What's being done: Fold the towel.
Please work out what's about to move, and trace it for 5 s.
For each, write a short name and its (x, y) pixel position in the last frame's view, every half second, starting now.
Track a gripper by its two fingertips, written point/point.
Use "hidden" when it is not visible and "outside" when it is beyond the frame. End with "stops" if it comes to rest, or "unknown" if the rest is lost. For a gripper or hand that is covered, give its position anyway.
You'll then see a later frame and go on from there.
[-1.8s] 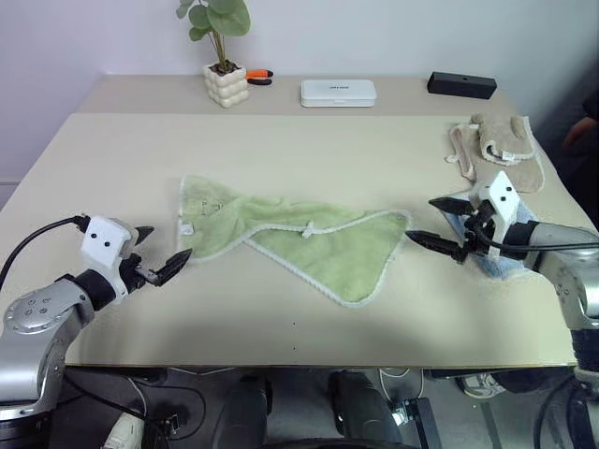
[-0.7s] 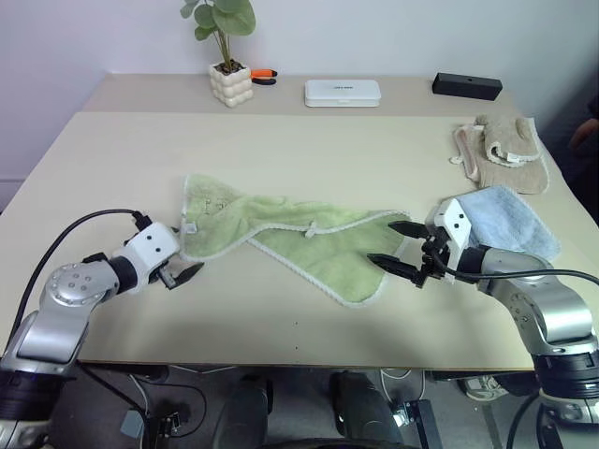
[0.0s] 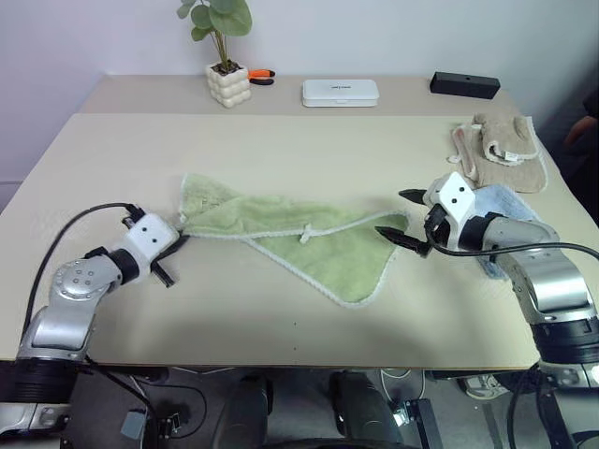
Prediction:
green towel: (299, 234) (297, 235) (314, 206) (297, 226) (281, 246) (283, 239) (285, 235) (283, 235) (282, 234) (281, 234) (324, 232)
left gripper: (188, 237)/(184, 233) (184, 236)/(179, 231) (176, 182)/(170, 180) (161, 227)/(153, 223) (146, 272)/(137, 267) (177, 229)/(169, 224) (183, 222)/(175, 217) (222, 235)/(212, 223) (270, 252)/(256, 231) (318, 269)/(300, 239) (304, 262)/(285, 235)
right gripper: (374, 226)/(398, 193) (377, 223)/(391, 197) (399, 154)/(402, 150) (402, 202)/(407, 195) (404, 250)/(411, 241) (387, 218)/(393, 210) (384, 214)/(390, 207) (383, 217)/(388, 214) (382, 221)/(386, 224) (381, 225)/(385, 233) (443, 212)/(445, 218)

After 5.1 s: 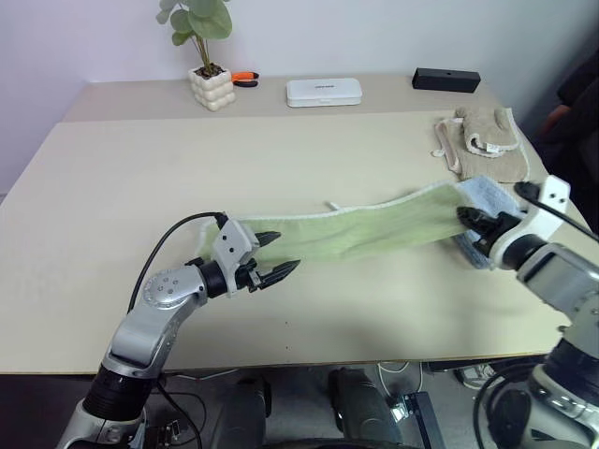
green towel: (335, 231) (308, 234) (304, 236) (302, 238) (301, 239) (302, 239) (295, 238) (275, 234) (267, 231) stops
left gripper: (300, 260)/(282, 234) (281, 247)/(260, 222) (276, 256)/(255, 233) (270, 271)/(246, 252) (255, 283)/(229, 276) (234, 244)/(230, 250) (228, 238)/(226, 241) (265, 241)/(261, 242) (295, 247)/(286, 244) (276, 247)/(256, 233) (249, 217)/(243, 214)
right gripper: (457, 209)/(459, 214) (353, 222)/(360, 218) (349, 217)/(356, 210) (344, 219)/(349, 213) (320, 234)/(331, 217) (301, 247)/(317, 202) (298, 260)/(314, 215) (306, 262)/(322, 219) (312, 265)/(329, 222) (308, 252)/(322, 218) (284, 220)/(286, 214)

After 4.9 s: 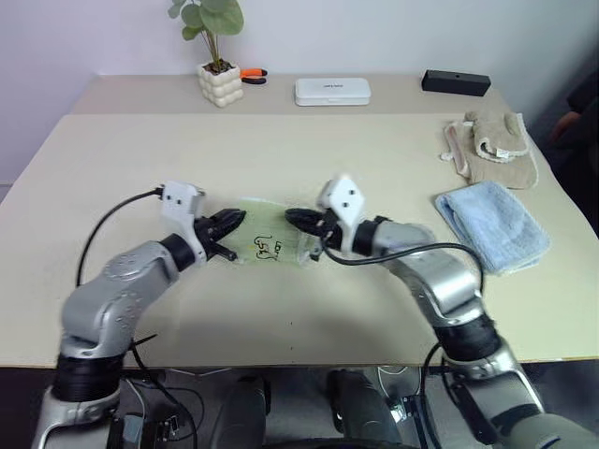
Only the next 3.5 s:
green towel: (266, 233) (266, 237) (268, 235) (298, 240) (163, 221) (84, 209) (81, 213) (71, 217)
left gripper: (246, 212)/(241, 210) (259, 237)/(254, 234) (233, 229)/(213, 239) (281, 248)/(266, 270) (154, 233)/(151, 243) (57, 207)/(58, 215) (115, 197)/(101, 199) (253, 220)/(222, 202)
right gripper: (285, 216)/(286, 210) (283, 236)/(285, 230) (294, 253)/(311, 210) (293, 272)/(308, 225) (295, 272)/(309, 224) (306, 263)/(321, 216) (347, 242)/(369, 205) (386, 230)/(416, 204)

